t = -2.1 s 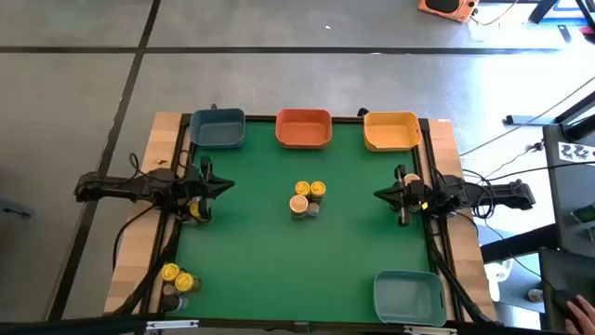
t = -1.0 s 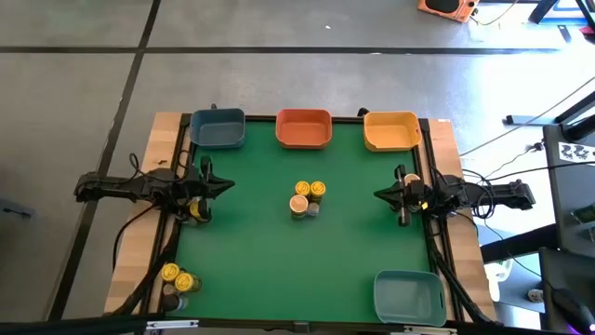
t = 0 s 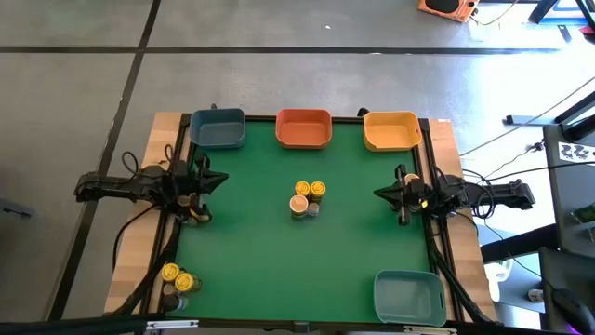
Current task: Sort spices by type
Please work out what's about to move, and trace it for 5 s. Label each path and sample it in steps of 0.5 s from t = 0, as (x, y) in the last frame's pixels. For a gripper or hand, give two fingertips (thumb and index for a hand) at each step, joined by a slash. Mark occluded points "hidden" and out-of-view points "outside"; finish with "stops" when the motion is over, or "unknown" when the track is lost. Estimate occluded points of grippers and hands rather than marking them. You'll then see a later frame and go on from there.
robot's left gripper: (228, 176)/(228, 176) (225, 172)/(225, 172) (231, 173)/(231, 173) (238, 169)/(239, 174) (226, 167)/(228, 187) (212, 190)/(215, 207) (202, 196)/(205, 214) (199, 198)/(201, 216) (201, 202)/(201, 220) (201, 204)/(201, 218) (202, 201)/(203, 214)

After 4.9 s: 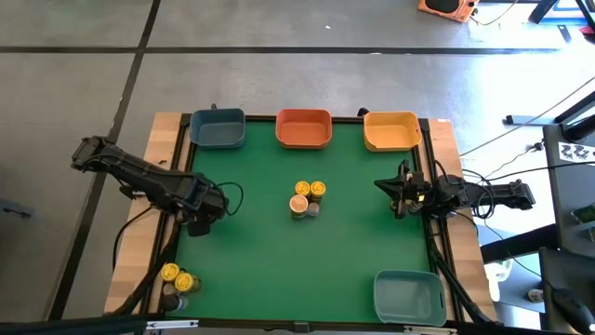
yellow-lidded spice jar: hidden hidden hidden (223, 161) hidden hidden (233, 122) stops
robot's left gripper: (201, 203)/(203, 216) (212, 193)/(214, 206) (220, 168)/(224, 181) (215, 139)/(223, 151) (215, 125)/(223, 135) (225, 118)/(233, 127) (223, 118)/(234, 129) (213, 114)/(225, 126) (209, 125)/(221, 138) (206, 151)/(217, 164) (202, 175)/(213, 189)

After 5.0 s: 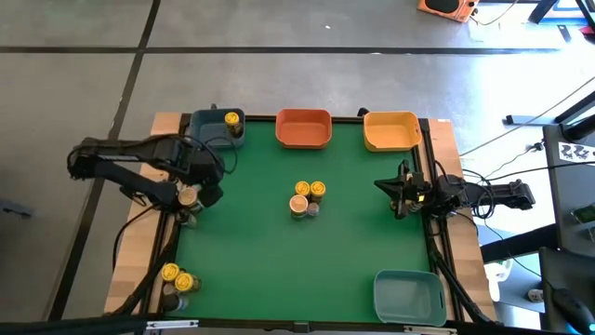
robot's left gripper: (202, 175)/(213, 189) (196, 185)/(206, 199) (193, 190)/(202, 205) (200, 189)/(207, 205) (194, 184)/(204, 205) (194, 182)/(204, 204) (184, 188)/(192, 211) (183, 186)/(188, 208) (188, 187)/(190, 204) (191, 187)/(195, 203) (200, 189)/(206, 205)

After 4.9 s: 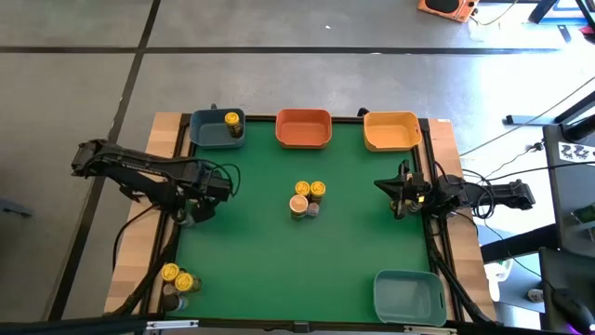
tan-lidded spice jar: hidden (210, 196) (232, 181) hidden (287, 112) (287, 118) (287, 123) stops
hand on the left: outside outside outside outside (235, 327)/(232, 306) (243, 321)/(241, 300) (250, 314)/(246, 296) (255, 311)/(249, 296) (255, 307)/(249, 299) (254, 310)/(247, 306) (253, 311)/(245, 309)
robot's left gripper: (196, 187)/(202, 203) (215, 192)/(223, 207) (233, 176)/(240, 190) (259, 138)/(266, 153) (277, 103)/(284, 118) (282, 109)/(289, 123) (283, 116)/(288, 130) stops
robot's right gripper: (375, 183)/(375, 183) (375, 182)/(375, 182) (375, 180)/(375, 180) (377, 174)/(377, 174) (381, 166)/(382, 165) stops

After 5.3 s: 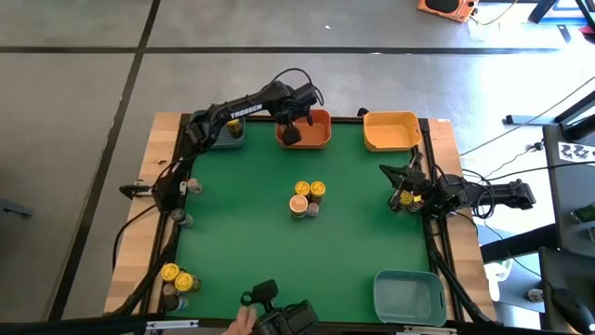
hand on the left: (253, 309)/(244, 307) (251, 325)/(244, 314) outside outside outside outside outside outside outside outside outside
robot's left gripper: (282, 114)/(289, 134) (281, 111)/(288, 131) (289, 120)/(298, 140) (308, 149)/(313, 172) (321, 160)/(325, 184) (320, 170)/(323, 193) (318, 178)/(321, 200) (319, 183)/(321, 198) (322, 182)/(323, 194) (316, 165)/(319, 179) (283, 139)/(289, 152)

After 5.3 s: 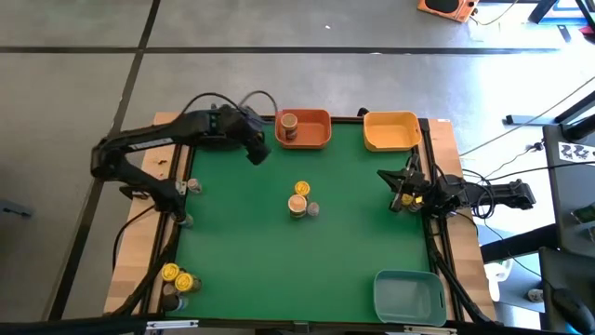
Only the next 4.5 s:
robot's left gripper: (251, 127)/(260, 137) (220, 126)/(232, 132) (222, 124)/(233, 128) (226, 126)/(237, 131) (226, 131)/(237, 136) (225, 130)/(239, 135) (227, 123)/(242, 129) (259, 132)/(271, 143) (266, 137)/(278, 147) (271, 133)/(283, 142)

